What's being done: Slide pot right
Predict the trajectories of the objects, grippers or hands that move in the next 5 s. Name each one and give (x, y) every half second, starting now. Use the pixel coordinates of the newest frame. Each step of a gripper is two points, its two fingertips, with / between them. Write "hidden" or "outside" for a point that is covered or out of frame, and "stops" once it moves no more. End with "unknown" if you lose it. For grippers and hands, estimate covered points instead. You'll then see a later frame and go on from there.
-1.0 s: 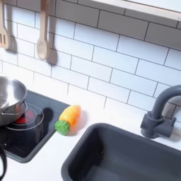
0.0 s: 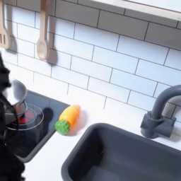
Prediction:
steel pot: (1, 101) (1, 101) (1, 101) (1, 101) (1, 101) (1, 101) (1, 101) (1, 101) (1, 101) (6, 105) (15, 111)
gripper: outside outside/(3, 153) outside/(5, 129) outside/(1, 112) outside outside/(1, 89) outside/(4, 90) outside/(5, 96) outside/(7, 100) outside/(16, 110) (8, 111)/(30, 117)

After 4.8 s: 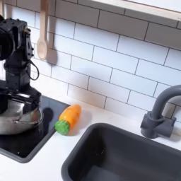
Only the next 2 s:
steel pot: (11, 108) (20, 115) (32, 122) (38, 125) (39, 126)
toy carrot: (68, 119) (69, 119) (72, 120) (75, 120) (75, 120)
gripper: (4, 109)/(25, 115) (16, 115)/(37, 121) (29, 122)/(51, 130) (34, 124)/(56, 132) (33, 111)/(57, 119)

